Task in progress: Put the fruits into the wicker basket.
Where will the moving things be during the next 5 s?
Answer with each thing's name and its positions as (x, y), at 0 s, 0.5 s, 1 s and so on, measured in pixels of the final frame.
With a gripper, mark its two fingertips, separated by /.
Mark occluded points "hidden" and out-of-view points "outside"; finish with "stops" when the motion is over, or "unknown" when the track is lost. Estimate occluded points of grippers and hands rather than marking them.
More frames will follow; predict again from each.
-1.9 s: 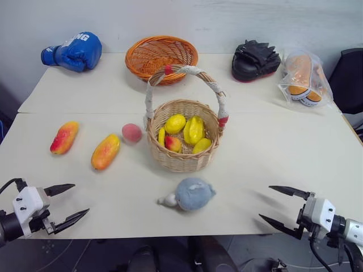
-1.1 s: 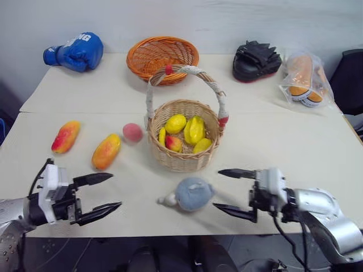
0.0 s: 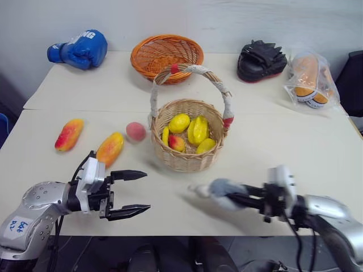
blue-grey plush toy: (223, 194) (320, 154) (318, 154) (319, 156) (320, 158) (321, 160) (323, 160) (325, 162) (321, 159) (319, 158) (322, 160)
red-yellow mango: (69, 135) (66, 137) (63, 139) (65, 137) (66, 136) (67, 132) (68, 119) (118, 124) (160, 133) (193, 140) (196, 141)
left gripper: (147, 175)/(151, 206) (154, 167)/(158, 197) (133, 150)/(143, 177) (102, 142)/(116, 160) (70, 134)/(89, 143) (59, 131)/(79, 135) (61, 118)/(77, 129) (92, 117)/(105, 136) (103, 118)/(116, 140) (76, 127)/(94, 146) (68, 135)/(86, 150)
right gripper: (226, 185)/(223, 196) (329, 147)/(319, 151) (345, 130)/(317, 145) (295, 132)/(272, 153) (246, 133)/(227, 162) (221, 135)/(204, 166) (237, 138)/(217, 167) (245, 144)/(226, 171) (244, 143)/(225, 171) (239, 139)/(221, 169) (225, 137)/(210, 170)

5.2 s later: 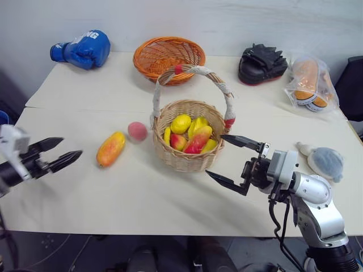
blue-grey plush toy: (323, 162) (320, 159) (320, 158) (320, 158) (318, 156) (321, 159) (322, 160) (320, 157) (323, 159) (324, 159) (321, 157)
orange-yellow mango: (111, 149) (109, 150) (135, 140) (178, 122) (167, 130) (166, 131) (166, 131) (164, 130) (167, 130) (168, 130) (165, 129)
pink peach: (137, 131) (134, 132) (134, 132) (133, 132) (131, 133) (136, 132) (135, 132) (128, 130) (144, 126) (164, 130) (175, 138)
left gripper: (64, 138)/(83, 151) (100, 146)/(116, 155) (130, 137)/(146, 149) (172, 118)/(188, 135) (146, 120)/(158, 143) (44, 162)/(65, 172) (109, 113)/(124, 130) (130, 118)/(142, 132) (148, 115)/(159, 136) (153, 110)/(163, 137) (138, 109)/(147, 136)
right gripper: (220, 136)/(205, 171) (221, 137)/(206, 169) (234, 136)/(216, 166) (255, 131)/(231, 158) (260, 130)/(235, 156) (233, 137)/(215, 169) (234, 131)/(215, 162) (239, 135)/(218, 164) (247, 137)/(225, 164) (257, 140)/(235, 165) (269, 146)/(246, 168)

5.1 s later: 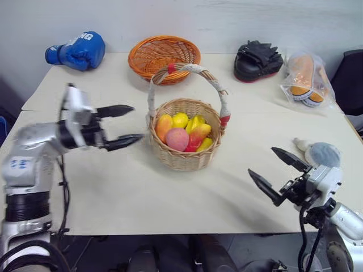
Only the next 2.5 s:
red-yellow mango: (196, 139) (197, 139) (203, 139) (233, 135) (272, 126) (273, 126)
orange-yellow mango: (164, 129) (165, 129) (170, 125) (206, 114) (252, 103) (252, 103)
pink peach: (177, 139) (177, 139) (181, 139) (211, 129) (252, 114) (252, 114)
wicker basket with handle: (186, 127) (187, 126) (194, 125) (228, 119) (271, 112) (271, 112)
left gripper: (135, 108)/(144, 135) (117, 130)/(126, 157) (123, 135)/(131, 161) (133, 131)/(140, 156) (138, 130)/(145, 154) (125, 145)/(133, 168)
right gripper: (271, 147)/(248, 169) (237, 113)/(222, 135) (228, 112)/(221, 124) (256, 115)/(252, 119) (306, 114)/(294, 121) (319, 131)/(297, 150)

